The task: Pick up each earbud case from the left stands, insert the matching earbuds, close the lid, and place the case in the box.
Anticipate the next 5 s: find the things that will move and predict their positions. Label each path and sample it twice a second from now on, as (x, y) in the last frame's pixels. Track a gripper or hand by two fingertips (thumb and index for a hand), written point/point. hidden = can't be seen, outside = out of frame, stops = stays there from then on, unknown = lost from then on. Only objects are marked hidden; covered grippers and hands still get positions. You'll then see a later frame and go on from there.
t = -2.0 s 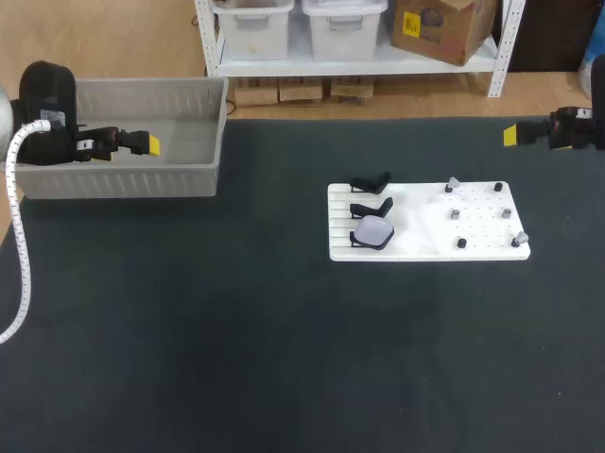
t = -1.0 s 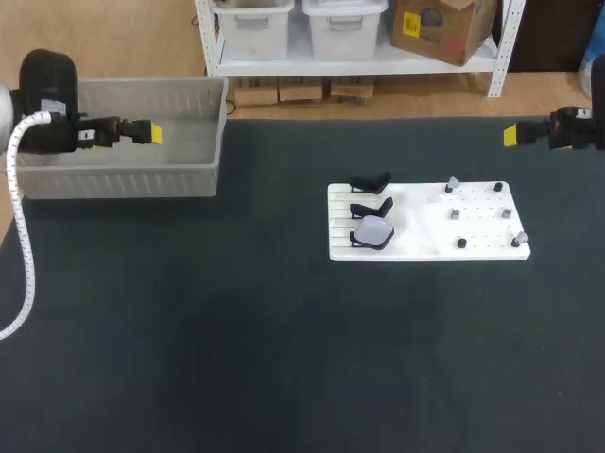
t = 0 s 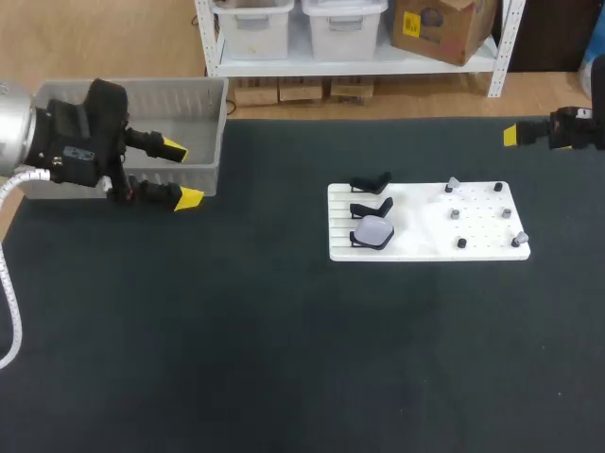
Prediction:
robot's left gripper: (184, 157)/(198, 197) (190, 158)/(197, 196) (239, 187)/(239, 229) (293, 189)/(291, 230) (305, 191)/(300, 228) (326, 196)/(320, 235) (344, 205)/(337, 242) (351, 221)/(348, 250) (348, 220)/(347, 245) (353, 216)/(351, 248) (360, 217)/(358, 245)

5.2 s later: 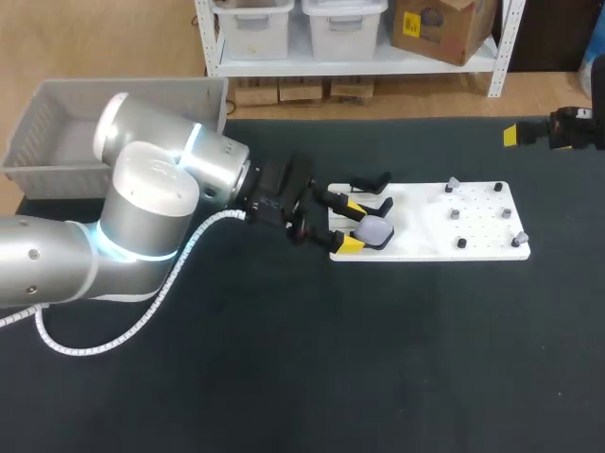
lavender earbud case: (373, 230) (373, 230) (374, 230) (374, 229) (374, 229) (375, 213) (378, 197) (380, 184) stops
robot's left gripper: (363, 218)/(360, 246) (366, 224)/(364, 245) (368, 225)/(366, 244) (370, 227)/(368, 245) (369, 230)/(368, 241) (371, 217)/(370, 228) (376, 189)/(375, 202) (380, 184)/(379, 197) stops

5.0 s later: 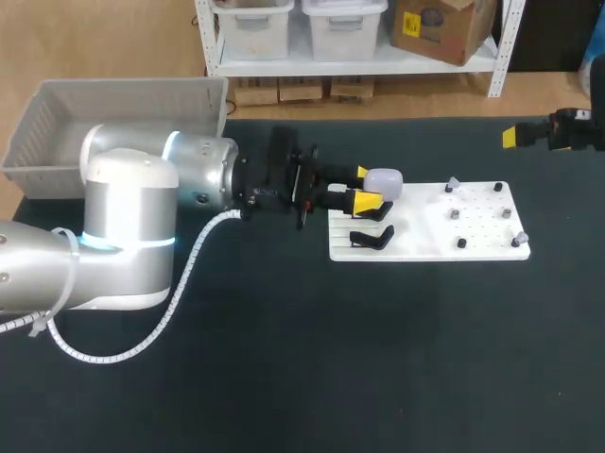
robot's right gripper: (507, 142)/(549, 145) (494, 175)/(534, 168) (458, 213)/(499, 200) (404, 217)/(447, 203) (387, 202)/(430, 193) (384, 197)/(427, 191) (384, 195)/(427, 191) (387, 186)/(430, 183) (412, 164)/(457, 158) (489, 218)/(540, 214) (516, 245)/(573, 228)

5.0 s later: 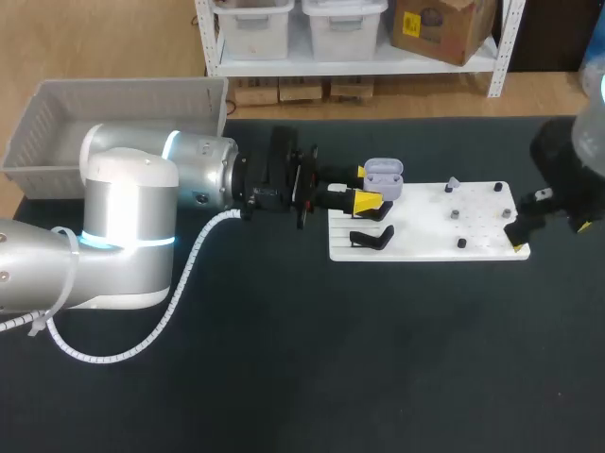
lavender earbud: hidden (521, 239) (521, 239) (521, 239) (521, 239) (521, 239) hidden hidden hidden (525, 226) (515, 218)
robot's right gripper: (516, 245)/(573, 228) (498, 247)/(553, 226) (498, 248)/(553, 226) (500, 248)/(550, 223) (506, 247)/(536, 232) (511, 249)/(534, 237) (513, 246)/(532, 236) (518, 245)/(528, 241) (520, 242)/(530, 237) (521, 230)/(533, 226) (509, 225)/(521, 221)

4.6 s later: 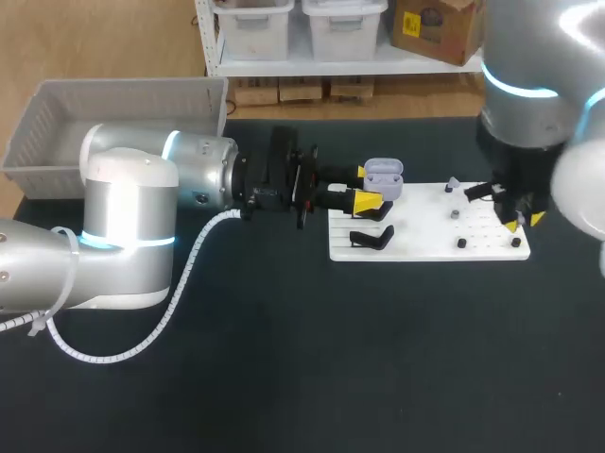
lavender earbud case: (383, 179) (384, 182) (390, 190) (396, 198) (401, 198) (406, 197) stops
lavender earbud: (521, 220) (514, 218) (506, 214) (497, 210) (485, 205) (474, 200) (455, 186) (434, 183) (419, 182) (411, 186) (405, 187)
robot's left gripper: (382, 184)/(381, 197) (382, 185)/(381, 197) (384, 195)/(383, 208) (396, 204)/(395, 217) (406, 202)/(405, 215) stops
robot's right gripper: (515, 227)/(527, 223) (509, 225)/(521, 221) (509, 225)/(521, 221) (492, 218)/(505, 215) (470, 209)/(483, 208) (468, 204)/(482, 203) (450, 191)/(464, 192) (429, 188)/(442, 192) (416, 186)/(428, 191) (406, 184)/(417, 190) (402, 192)/(412, 199)

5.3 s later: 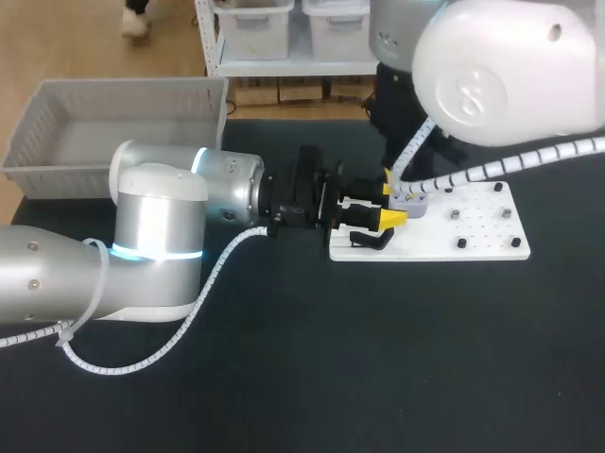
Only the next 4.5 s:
lavender earbud: (402, 187) (404, 189) (407, 190) (409, 192) (412, 194) (416, 196) stops
hand on the left: outside outside outside outside (95, 68)/(85, 77) (101, 86)/(92, 94) (104, 87)/(95, 94) (96, 66)/(87, 76) (87, 46)/(79, 57) (66, 29)/(67, 40)
robot's right gripper: (402, 191)/(411, 197) (406, 189)/(415, 195) (409, 188)/(418, 195) (412, 190)/(421, 196) (413, 192)/(423, 199) (394, 180)/(433, 208) (445, 165)/(510, 197) (477, 148)/(541, 170) (456, 150)/(516, 166) (455, 146)/(516, 162)

